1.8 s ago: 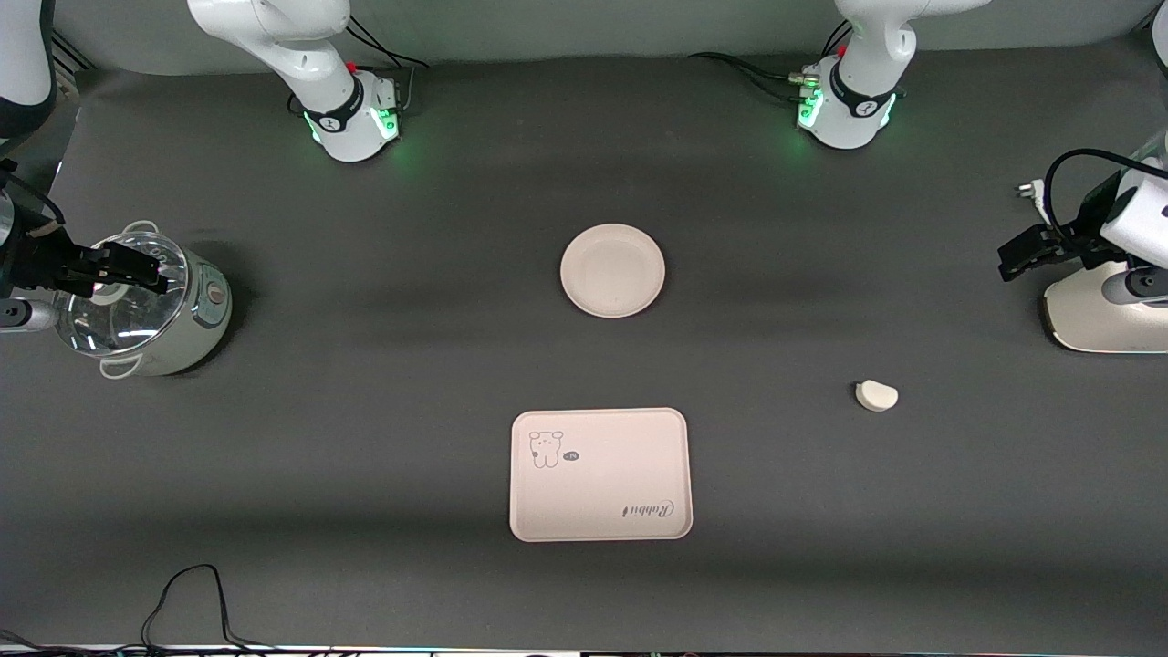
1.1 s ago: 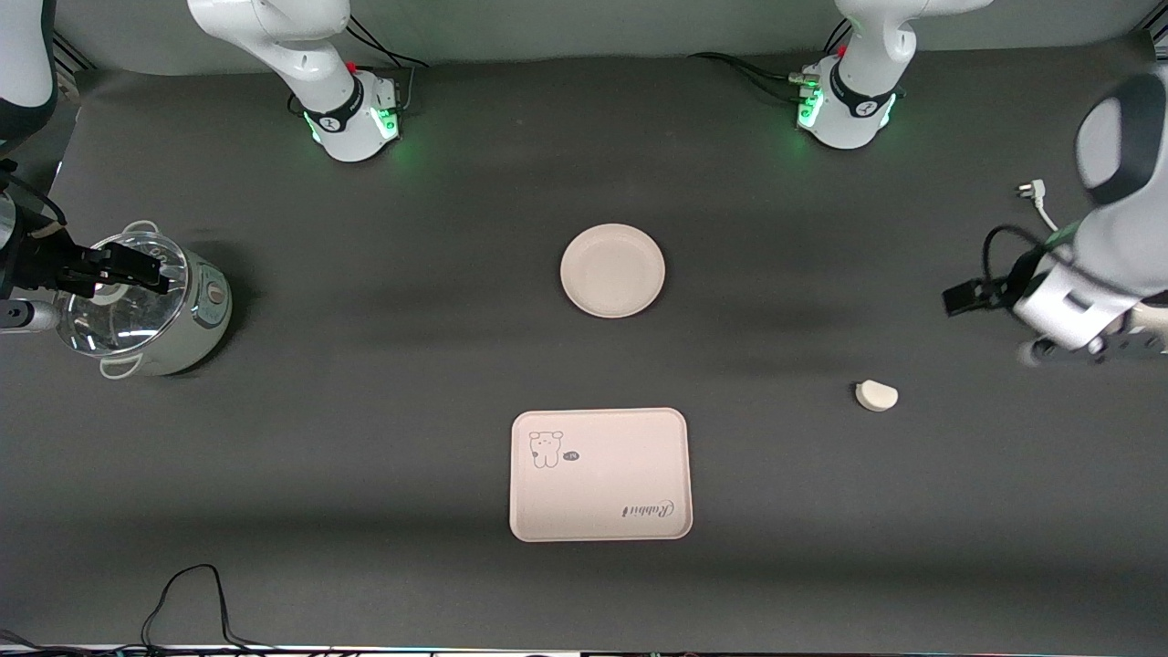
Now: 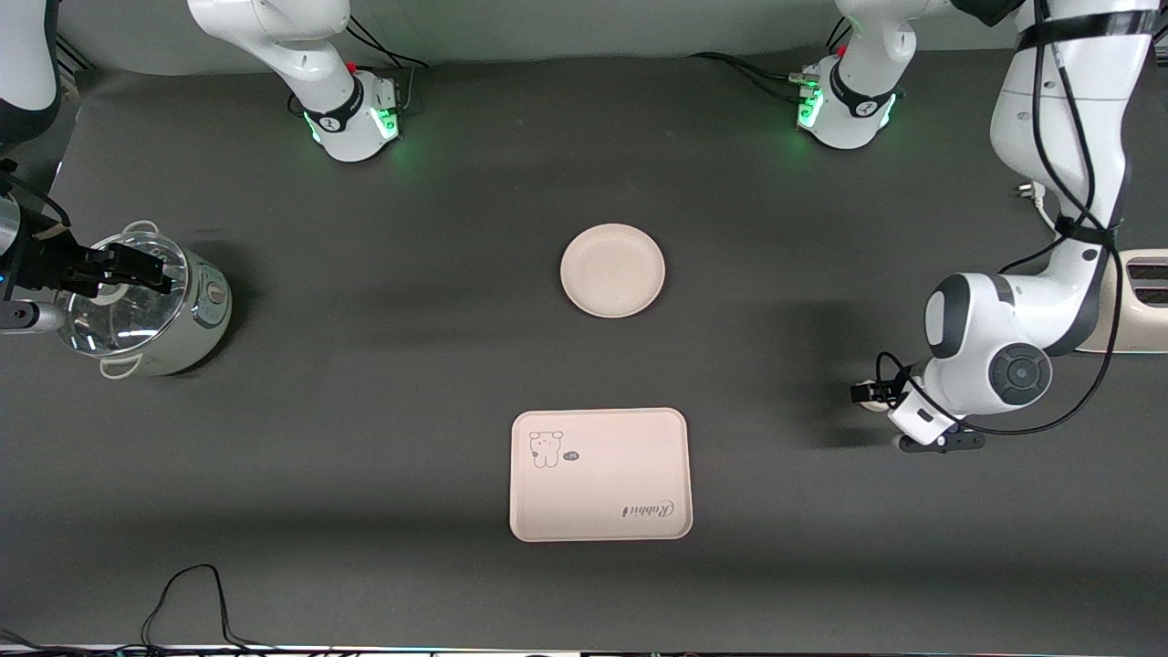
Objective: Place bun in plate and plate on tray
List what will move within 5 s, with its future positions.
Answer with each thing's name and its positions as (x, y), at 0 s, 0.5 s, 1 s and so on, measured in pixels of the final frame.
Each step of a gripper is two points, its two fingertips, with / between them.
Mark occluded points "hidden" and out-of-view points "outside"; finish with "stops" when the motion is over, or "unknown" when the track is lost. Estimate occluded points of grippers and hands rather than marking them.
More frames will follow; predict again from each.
white bun: (876, 394) (876, 394) (880, 388) (939, 324) (946, 268) (936, 234) hidden hidden hidden (611, 279) (611, 279)
robot's left gripper: (859, 395)/(909, 391) (854, 399)/(901, 395) (863, 396)/(891, 394) (917, 337)/(952, 333) (982, 235)/(1023, 228) (859, 240)/(897, 232) (674, 249)/(706, 238) (609, 267)/(636, 256) (596, 282)/(630, 267) (632, 299)/(678, 276) (815, 324)/(874, 298)
robot's right gripper: (100, 290)/(166, 287) (100, 290)/(167, 287) (100, 290)/(167, 287) (99, 295)/(166, 291) (101, 295)/(168, 292) (103, 294)/(169, 291) (103, 294)/(169, 291) (103, 294)/(169, 291) (103, 294)/(169, 292) (103, 294)/(169, 292) (135, 288)/(202, 281)

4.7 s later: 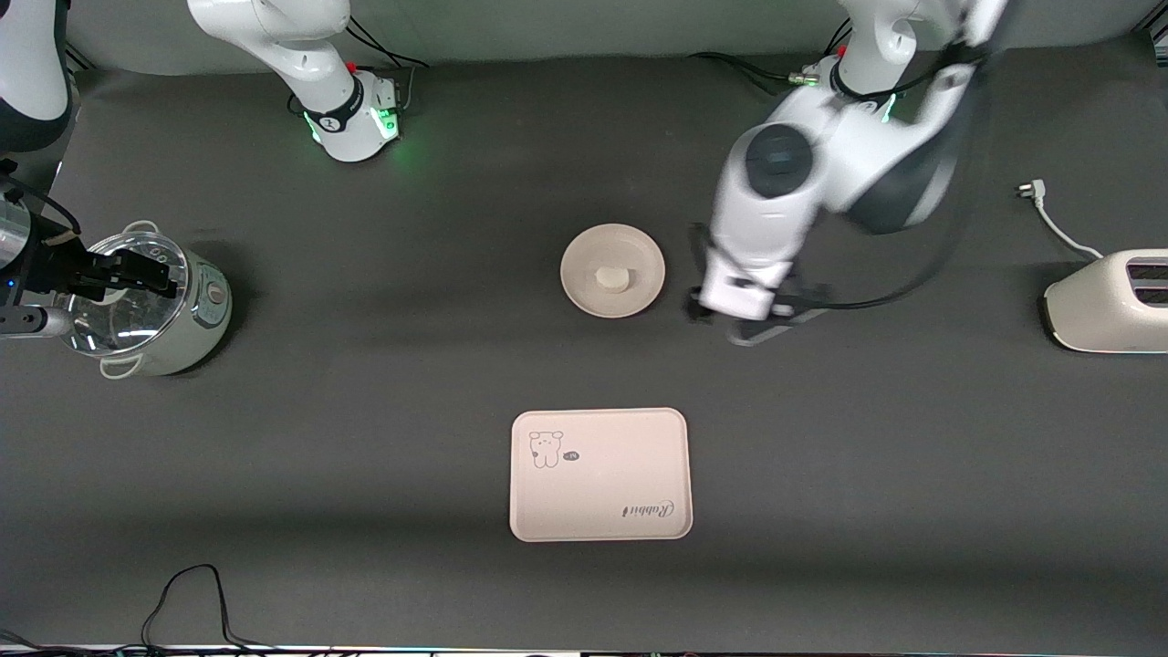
robot's left gripper: (710, 318)/(763, 293) (889, 311)/(954, 290) (1000, 275)/(1073, 260) (977, 274)/(1051, 263) (972, 276)/(1044, 265) (969, 275)/(1041, 263) (966, 268)/(1038, 257) stops
robot's right gripper: (107, 294)/(172, 292) (180, 266)/(245, 258) (345, 196)/(406, 190) (499, 169)/(558, 166) (527, 190)/(585, 187) (536, 247)/(585, 246) (541, 277)/(586, 277) (544, 282)/(587, 281) (543, 280)/(585, 277) (559, 283)/(572, 282) (567, 282)/(569, 282)

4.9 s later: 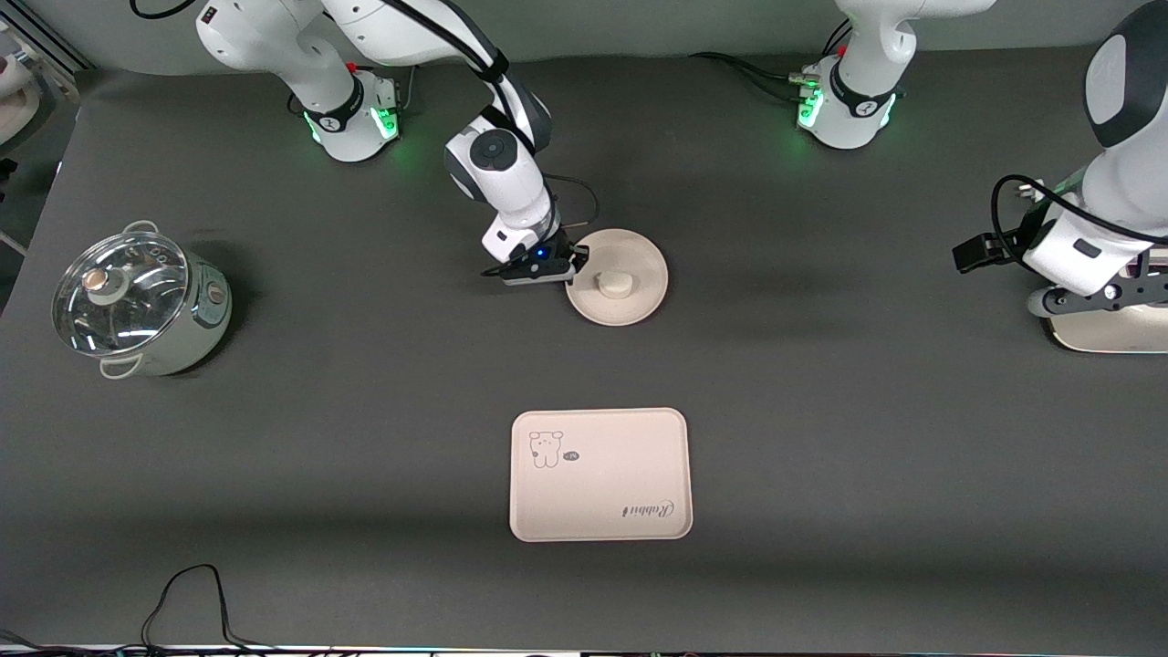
white bun: (615, 285) (604, 291) (603, 328) (608, 382) (611, 431) (607, 456) (602, 471) stops
round cream plate: (615, 277) (606, 284) (605, 319) (611, 372) (614, 421) (611, 447) (606, 460) stops
robot's right gripper: (566, 282)/(569, 282) (557, 289)/(560, 289) (551, 276)/(553, 275) (545, 336)/(548, 336) (556, 427)/(558, 427) (555, 447)/(557, 447) (551, 455)/(553, 455) (542, 457)/(562, 460) (478, 435)/(526, 441) (342, 374)/(399, 379) (199, 289)/(262, 287)

